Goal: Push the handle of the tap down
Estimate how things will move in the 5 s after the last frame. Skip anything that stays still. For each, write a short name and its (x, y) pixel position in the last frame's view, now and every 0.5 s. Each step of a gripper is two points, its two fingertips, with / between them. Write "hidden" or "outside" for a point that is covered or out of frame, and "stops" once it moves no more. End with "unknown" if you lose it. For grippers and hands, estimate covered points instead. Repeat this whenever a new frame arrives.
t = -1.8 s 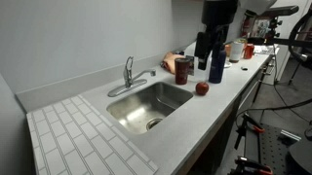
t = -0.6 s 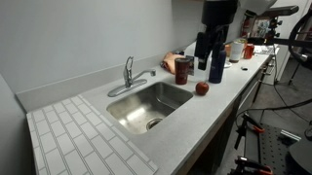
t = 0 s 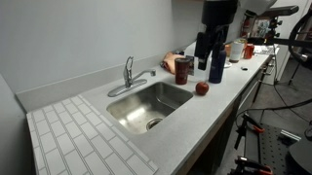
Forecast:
gripper: (214, 57)/(202, 68) (214, 57)/(202, 68) (213, 57)/(200, 68) (213, 57)/(200, 67) (213, 57)/(200, 68) (190, 53)/(171, 67) (185, 53)/(164, 67) (181, 38)/(165, 52) (172, 29)/(156, 37) (171, 31)/(154, 38) (155, 24)/(137, 28)

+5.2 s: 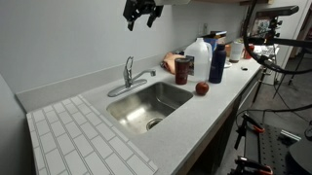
gripper: (148, 25)/(130, 28) (137, 44)/(121, 48) (135, 45)/(119, 49) (129, 45)/(113, 49) (127, 53)/(111, 54) (129, 57)/(114, 59) (133, 64)/(117, 66) (136, 66)/(120, 69) (135, 67)/(119, 69) (132, 59)/(116, 60) (136, 45)/(119, 46)

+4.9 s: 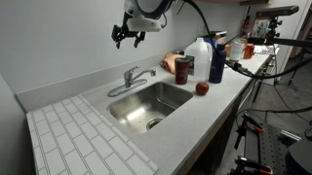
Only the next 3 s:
gripper: (134, 46)/(118, 47) (145, 38)/(127, 39) (160, 34)/(143, 35) (169, 33)/(151, 32) stops

